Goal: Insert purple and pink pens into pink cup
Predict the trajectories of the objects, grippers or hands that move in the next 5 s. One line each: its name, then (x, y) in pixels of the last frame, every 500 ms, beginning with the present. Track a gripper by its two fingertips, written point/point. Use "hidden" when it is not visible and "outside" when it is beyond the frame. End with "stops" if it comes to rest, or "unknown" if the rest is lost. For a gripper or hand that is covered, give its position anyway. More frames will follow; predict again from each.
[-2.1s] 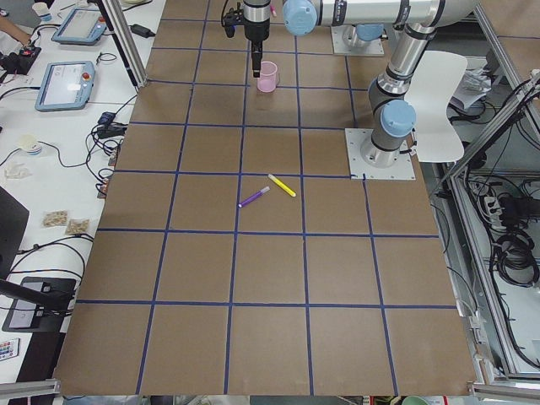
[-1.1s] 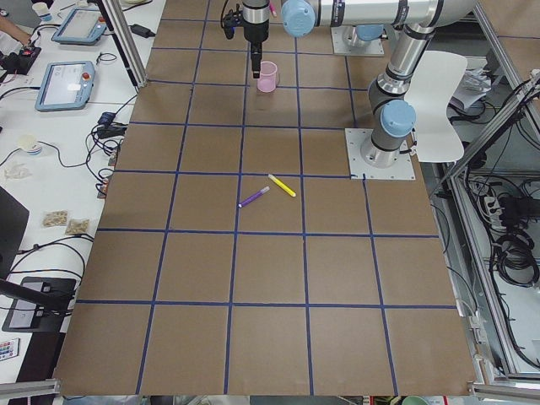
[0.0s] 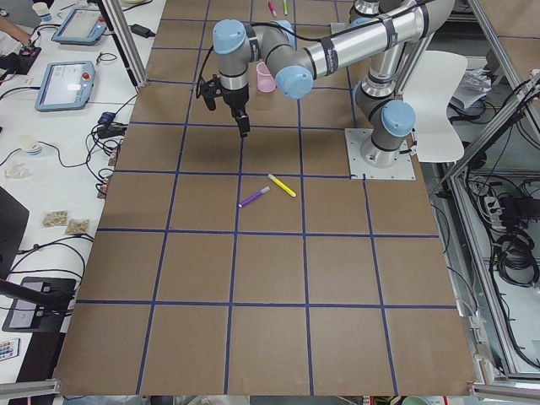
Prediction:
purple pen: (254, 197) (254, 197) (254, 197) (254, 197) (253, 196) (249, 195) (244, 194) (235, 180) (227, 147) (224, 118) (226, 104)
robot's left gripper: (243, 143)/(235, 125) (242, 182)/(232, 162) (243, 203)/(233, 185) (247, 209)/(237, 192) (247, 209)/(241, 197) (245, 205)/(243, 202) (237, 203)/(235, 200) (221, 186)/(219, 182) (213, 151)/(211, 148) (211, 118)/(210, 114) (211, 99)/(210, 96)
robot's right gripper: outside outside outside outside outside outside (276, 1)/(265, 2) (274, 2)/(266, 3) (270, 3)/(267, 3) outside outside

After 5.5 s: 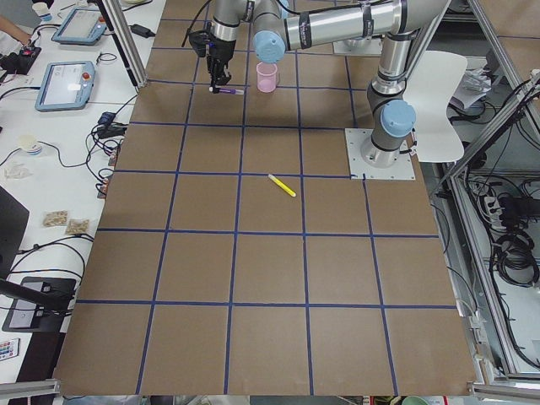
purple pen: (227, 90) (227, 90) (227, 90) (226, 90) (226, 90) (228, 81) (232, 72) (243, 69) (254, 67) (259, 67) (261, 68)
pink pen: hidden (248, 28) (253, 40) (259, 54) (264, 67) (265, 71) stops
robot's left gripper: (216, 93)/(214, 91) (217, 94)/(215, 91) (216, 94)/(214, 91) (216, 94)/(214, 91) (216, 94)/(214, 91) (217, 93)/(214, 90) (221, 73)/(219, 70) (235, 66)/(233, 63) (246, 66)/(243, 64) (247, 65)/(245, 63) (250, 68)/(248, 66)
robot's right gripper: outside (252, 9)/(248, 8) (257, 27)/(253, 27) (266, 39)/(262, 39) (271, 48)/(267, 47) (274, 45)/(260, 44) (268, 13)/(248, 9) outside outside outside outside

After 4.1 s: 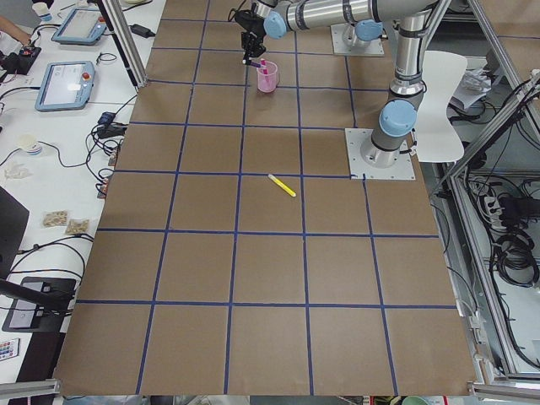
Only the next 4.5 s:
purple pen: (257, 66) (259, 67) (261, 69) (263, 71) (265, 75) stops
robot's left gripper: (247, 66)/(245, 64) (247, 65)/(245, 63) (251, 68)/(249, 66) (254, 68)/(248, 63) (258, 67)/(246, 55) (253, 63)/(244, 51) (239, 66)/(236, 52) (237, 79)/(235, 63) (253, 80)/(253, 64) (260, 76)/(262, 59)

